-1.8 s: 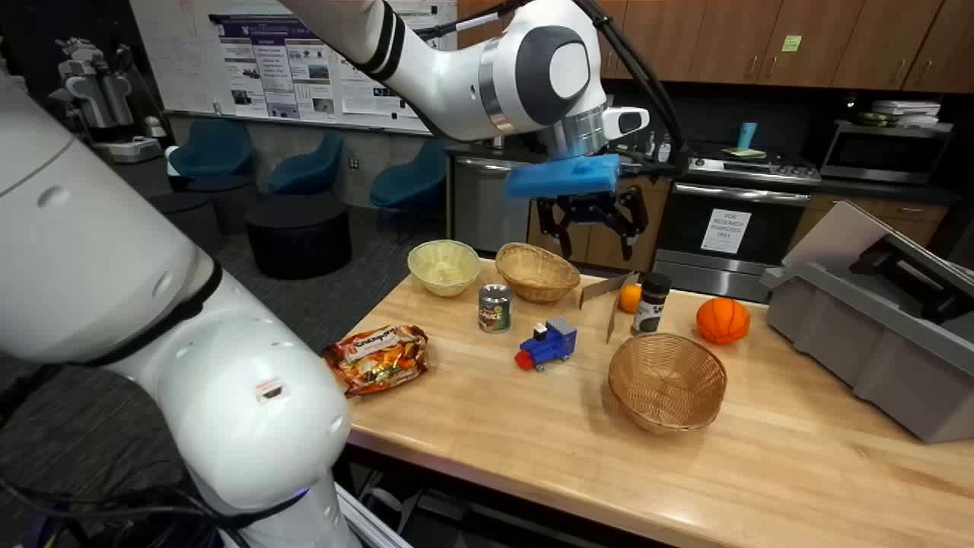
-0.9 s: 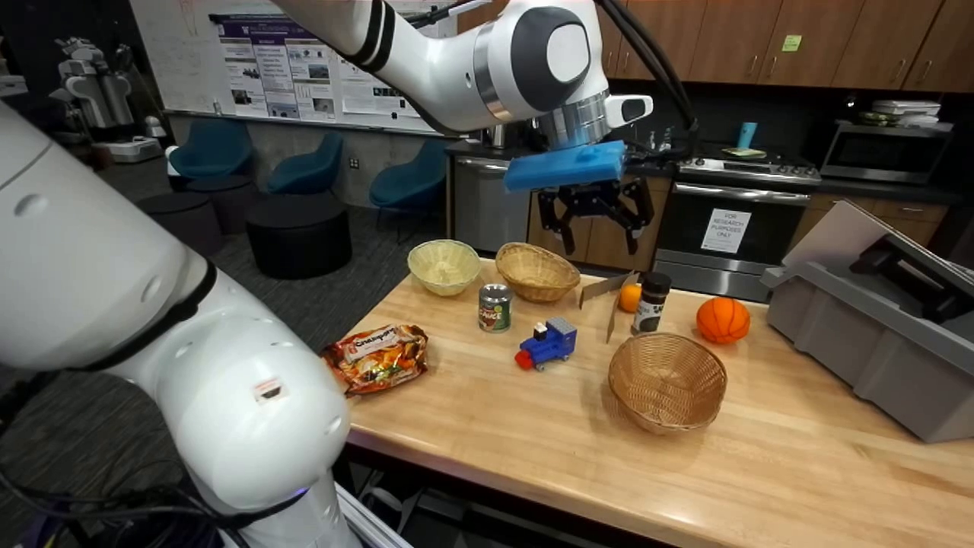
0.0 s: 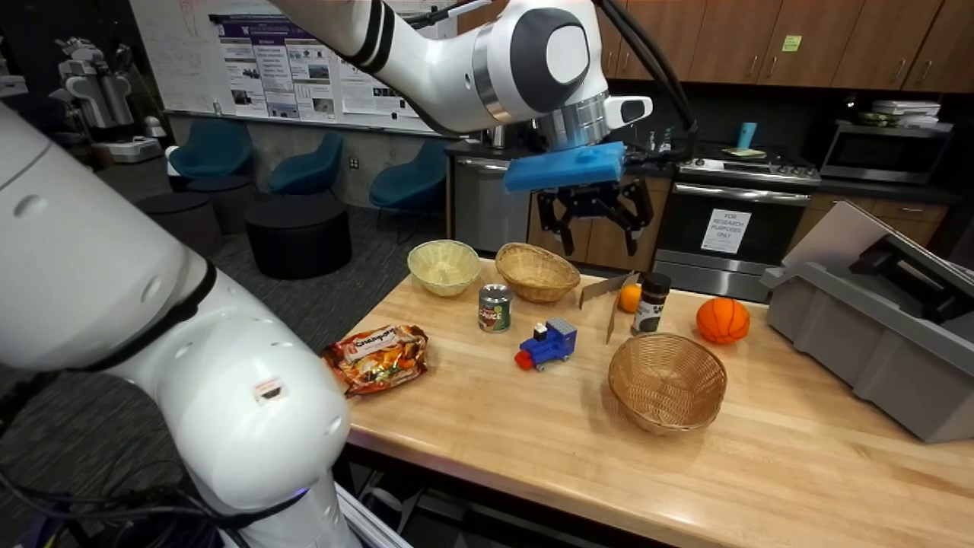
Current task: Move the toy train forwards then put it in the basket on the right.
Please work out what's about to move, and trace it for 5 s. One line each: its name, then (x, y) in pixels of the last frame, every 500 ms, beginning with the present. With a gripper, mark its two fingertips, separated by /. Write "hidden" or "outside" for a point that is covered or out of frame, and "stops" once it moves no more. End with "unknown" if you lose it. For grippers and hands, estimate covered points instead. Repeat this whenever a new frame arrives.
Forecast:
gripper: (631, 255)/(573, 256) (575, 242)/(528, 236) (498, 214)/(464, 204) (487, 239)/(453, 229) (479, 270)/(448, 257) (493, 261)/(464, 243) (516, 281)/(488, 259) (525, 321)/(497, 295) (532, 304)/(499, 283) (523, 244)/(487, 233) (513, 264)/(480, 252)

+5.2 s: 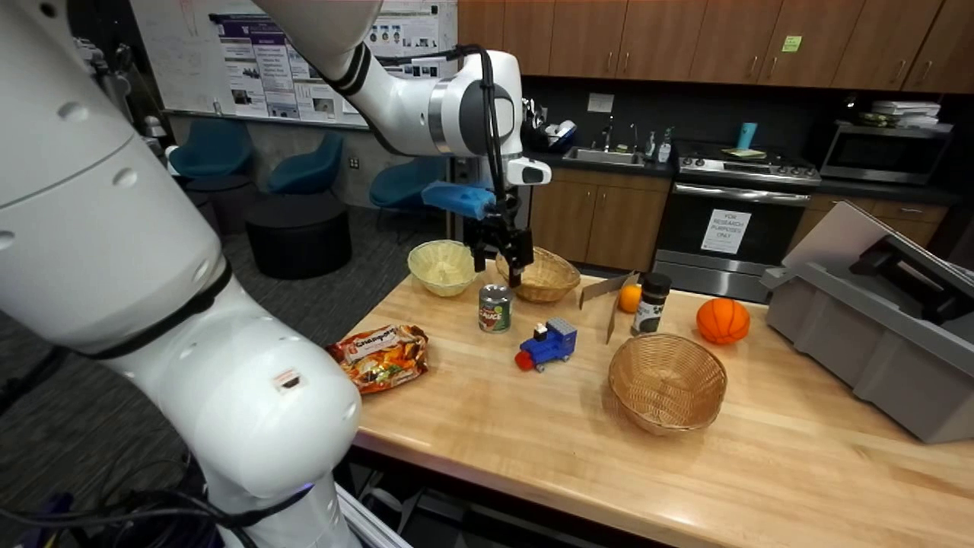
blue and red toy train: (548, 346) (548, 346) (548, 346) (548, 346) (548, 346) (548, 346) (548, 346) (548, 346) (547, 347) (540, 357) (531, 373)
gripper: (514, 286)/(481, 271) (516, 333)/(486, 312) (535, 307)/(502, 290) (545, 295)/(513, 279) (547, 333)/(518, 314) (548, 333)/(517, 314) (547, 315)/(516, 298) (549, 311)/(518, 294) (547, 314)/(517, 296) (534, 337)/(509, 314) (531, 354)/(506, 328)

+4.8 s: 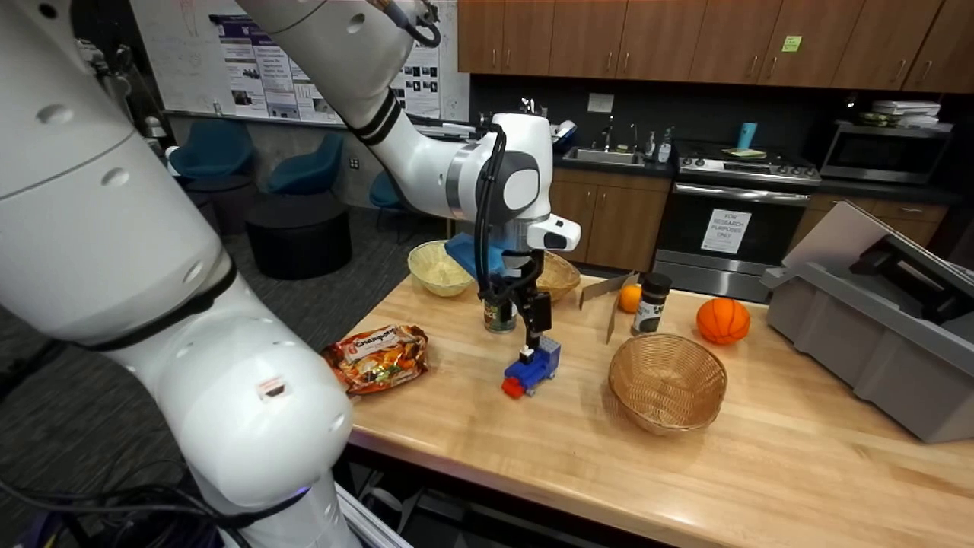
blue and red toy train: (533, 367) (528, 382) stops
gripper: (531, 347)/(506, 323) (529, 363)/(505, 336) (529, 317)/(500, 298) (532, 301)/(502, 285) (507, 357)/(480, 335) (498, 376)/(472, 353) (503, 370)/(476, 347) stops

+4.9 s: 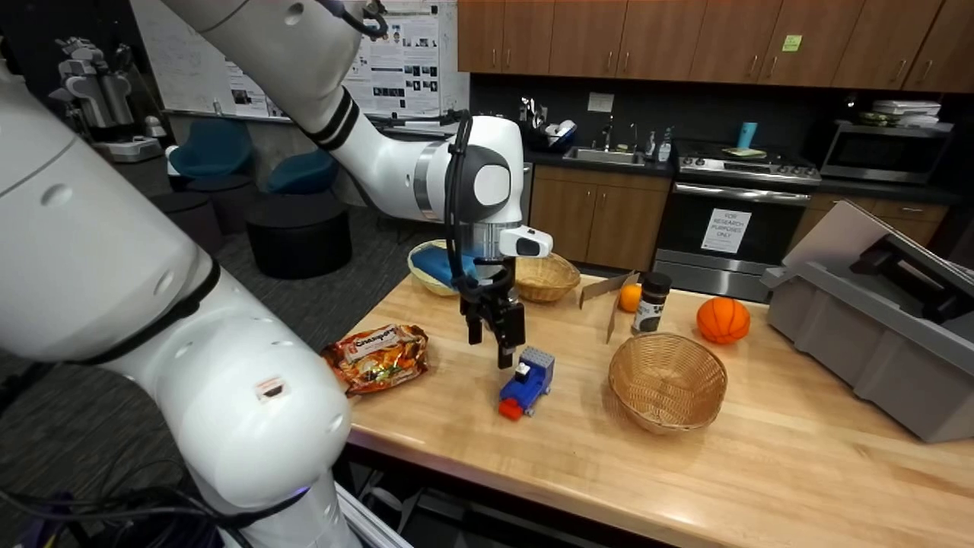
gripper: (504, 368)/(476, 346) (517, 373)/(488, 352) (534, 390)/(503, 366) (536, 386)/(504, 361) (538, 383)/(512, 363) (540, 380)/(522, 366) (540, 383)/(523, 368) (541, 387)/(524, 371) (557, 368)/(537, 354) (574, 346)/(554, 334) (571, 345)/(558, 338)

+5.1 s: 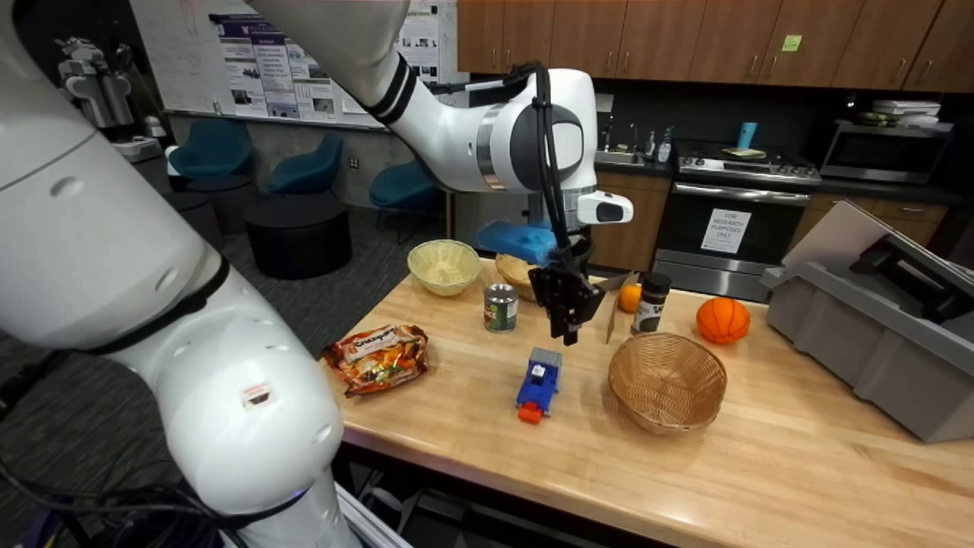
blue and red toy train: (539, 385) (539, 385) (539, 385) (539, 385) (539, 385) (539, 385) (539, 385) (539, 385) (541, 387) (559, 402) (577, 417)
gripper: (571, 345)/(558, 338) (571, 345)/(558, 338) (571, 345)/(558, 338) (564, 342)/(564, 342) (570, 346)/(558, 339) (579, 350)/(547, 332) (565, 355)/(526, 333) (545, 371)/(508, 346) (542, 376)/(506, 350) (564, 393)/(526, 367) (588, 416)/(548, 391)

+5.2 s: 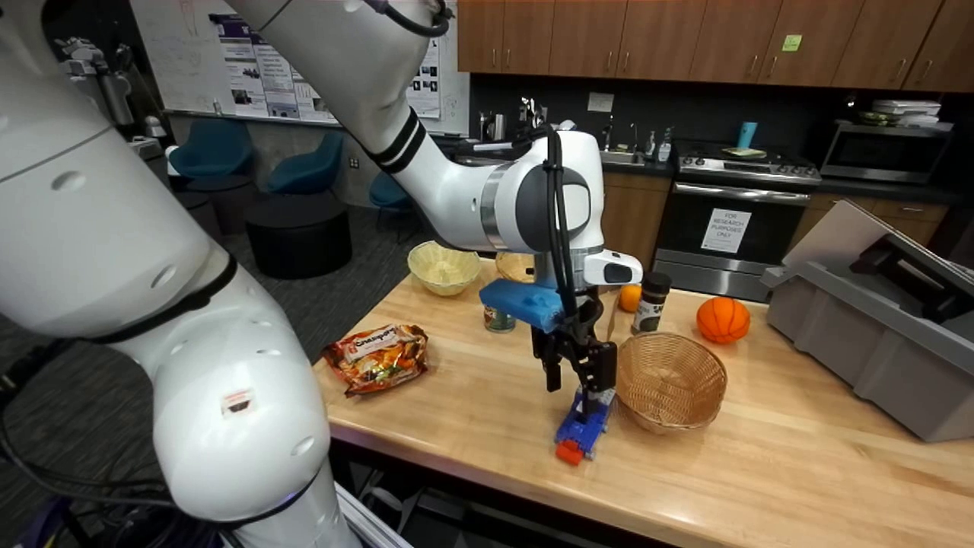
blue and red toy train: (584, 423) (586, 410) (594, 402) (594, 377) (597, 354) (615, 342) (658, 353) (694, 361) (710, 356) (726, 354) (737, 350)
round brown wicker basket: (667, 382) (673, 381) (677, 382) (679, 382) (679, 382) (680, 382) (699, 388) (731, 392) (748, 396) (758, 403) (762, 406)
gripper: (589, 414)/(555, 392) (588, 397)/(580, 392) (590, 384)/(584, 381) (588, 358)/(582, 356) (590, 334)/(585, 332) (609, 324)/(603, 322) (661, 335)/(654, 334) (694, 344)/(687, 342) (708, 335)/(700, 333) (726, 341)/(718, 339) (737, 327)/(729, 325)

